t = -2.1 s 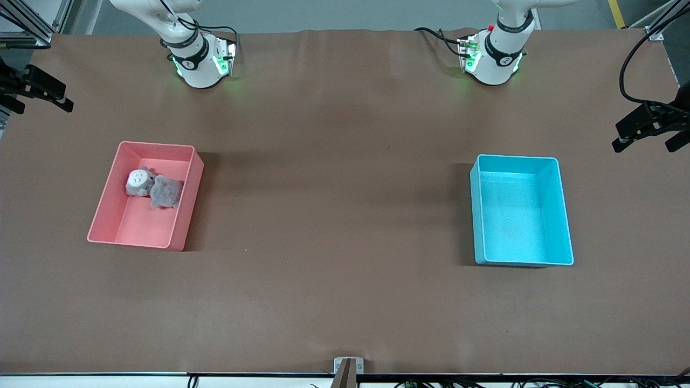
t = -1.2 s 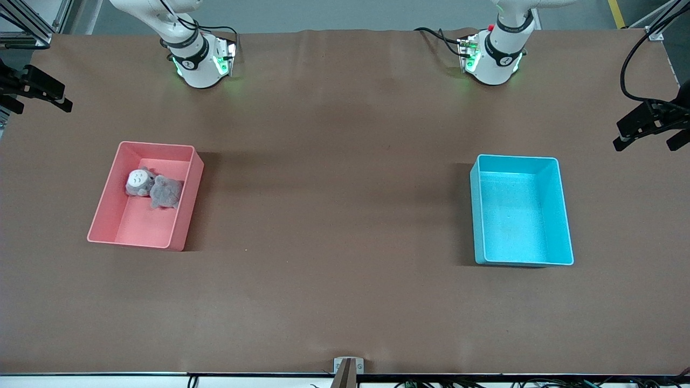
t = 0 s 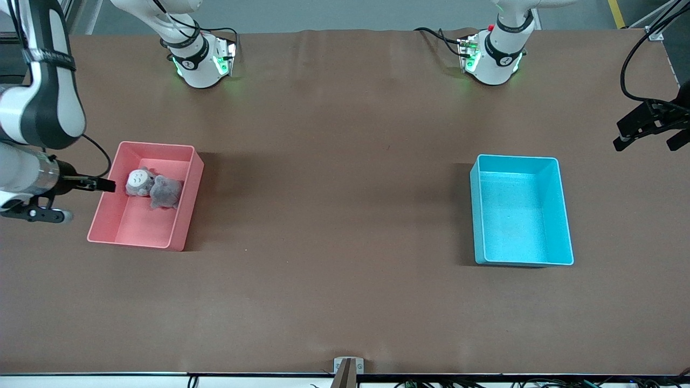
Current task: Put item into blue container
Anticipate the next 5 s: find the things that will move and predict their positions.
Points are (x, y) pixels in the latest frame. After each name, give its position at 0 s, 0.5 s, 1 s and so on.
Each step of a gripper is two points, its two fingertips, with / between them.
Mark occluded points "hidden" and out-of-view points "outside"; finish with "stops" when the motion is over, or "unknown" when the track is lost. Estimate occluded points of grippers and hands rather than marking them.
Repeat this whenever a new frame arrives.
white-faced gray plush toy: (139, 182) (139, 182) (139, 182) (139, 182) (139, 182) (141, 182) (142, 181) (144, 181) (144, 180) (152, 181) (172, 184)
robot's right gripper: (77, 183)/(112, 188) (111, 174)/(140, 184) (118, 173)/(145, 185) (123, 177)/(149, 190) (126, 178)/(152, 192) (128, 178)/(154, 191) (130, 177)/(155, 191) (132, 175)/(153, 186) (138, 179)/(145, 182) (137, 179)/(143, 182) (121, 179)/(128, 182)

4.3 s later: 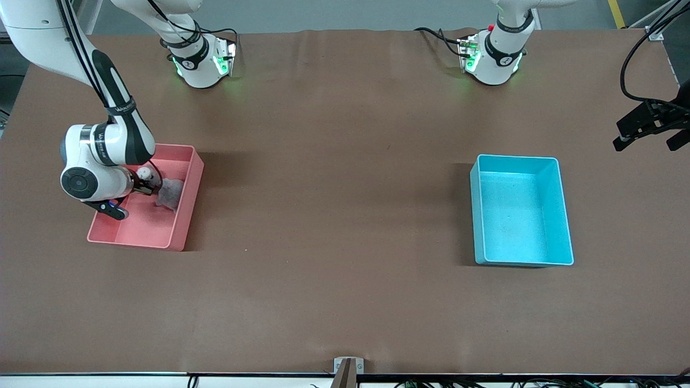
white-faced gray plush toy: (144, 180) (165, 183) (185, 186) (229, 192) (290, 199) (340, 205) stops
robot's left gripper: (618, 147)/(668, 147) (618, 147)/(668, 147) (618, 147)/(668, 147) (618, 147)/(668, 147) (619, 147)/(668, 147) (616, 150)/(665, 148) (571, 153)/(617, 152) (475, 167)/(514, 168) (398, 192)/(432, 187) (339, 207)/(368, 198) (320, 199)/(348, 192)
robot's right gripper: (138, 179)/(144, 182) (122, 176)/(129, 179) (147, 183)/(153, 187) (246, 192)/(251, 197) (314, 196)/(317, 201) (338, 199)/(341, 205) (330, 198)/(342, 221) (259, 204)/(278, 229) (168, 193)/(192, 212) (130, 185)/(152, 197) (142, 182)/(162, 194)

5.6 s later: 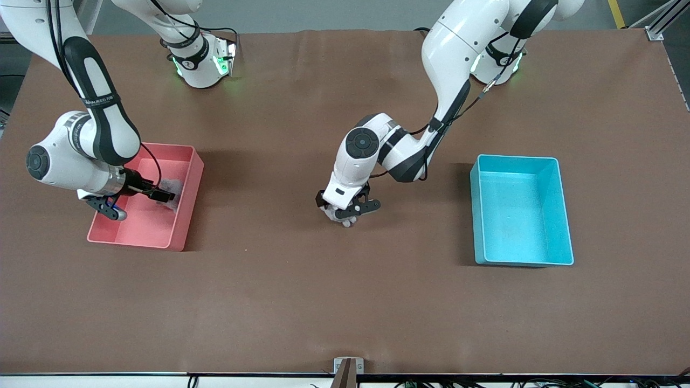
white-faced gray plush toy: (340, 209) (340, 210) (338, 213) (378, 214) (418, 215) (486, 209) (531, 199) (524, 198) hidden hidden hidden
plain gray plush toy: (169, 194) (169, 194) (169, 194) (169, 193) (169, 192) (168, 191) (149, 194) (197, 195) (242, 200) (284, 206) (327, 212)
robot's left gripper: (326, 206)/(353, 200) (326, 210)/(352, 203) (328, 215)/(342, 212) (334, 222)/(343, 220) (395, 222)/(404, 219) (489, 211)/(499, 208) (534, 201)/(544, 199) (524, 200)/(534, 198) (518, 204)/(531, 202) (519, 207)/(549, 203) (495, 202)/(528, 197)
robot's right gripper: (151, 184)/(171, 196) (162, 184)/(182, 196) (163, 185)/(182, 196) (167, 185)/(183, 195) (173, 188)/(181, 193) (174, 189)/(180, 192) (148, 190)/(155, 192) (181, 187)/(188, 192) (292, 191)/(297, 198) (338, 201)/(341, 208) (334, 202)/(340, 213)

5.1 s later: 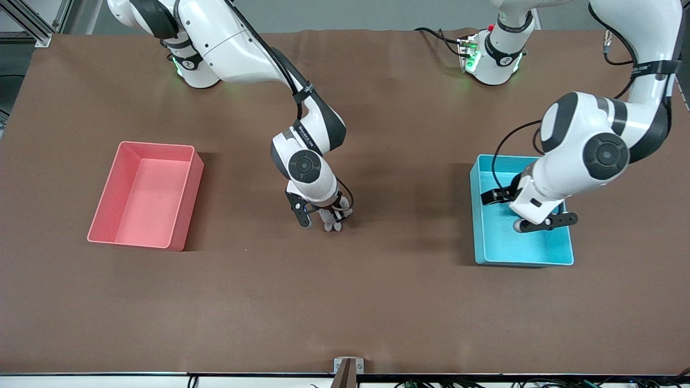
plain gray plush toy: (334, 213) (332, 214) (329, 213) (328, 212) (328, 212) (329, 213) (330, 214) (331, 219) (388, 221) (483, 217) (521, 225)
robot's left gripper: (486, 202)/(519, 196) (430, 208)/(461, 201) (381, 220)/(409, 211) (341, 216)/(368, 205) (322, 215)/(347, 204) (317, 214)/(341, 203) (318, 213)/(340, 202) (324, 215)/(332, 211) (376, 214)/(386, 209) (480, 212)/(491, 209) (518, 218)/(529, 215)
robot's right gripper: (333, 201)/(340, 215) (315, 202)/(329, 227) (219, 202)/(247, 219) (134, 207)/(169, 212) (70, 197)/(104, 201) (67, 201)/(104, 202) (80, 196)/(117, 196) (58, 186)/(95, 188) (49, 158)/(89, 159) (44, 143)/(84, 143) (37, 137)/(79, 138)

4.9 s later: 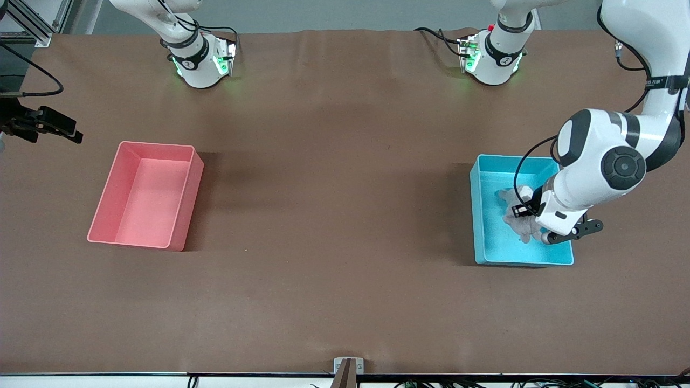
plain gray plush toy: (523, 222) (516, 235) (509, 239) stops
robot's left gripper: (518, 215)/(529, 212) (512, 229)/(522, 226) (505, 235)/(522, 230) (532, 221)/(564, 213) (571, 177)/(607, 170) (626, 140)/(671, 134) (631, 139)/(678, 133) (626, 144)/(672, 139) (622, 145)/(668, 140) (617, 145)/(663, 141) (615, 145)/(661, 141)
robot's right gripper: (39, 138)/(80, 139) (30, 129)/(72, 129) (14, 112)/(59, 112) (0, 93)/(47, 93) (3, 100)/(49, 100) outside/(47, 103) (2, 104)/(49, 104) (4, 104)/(52, 103) stops

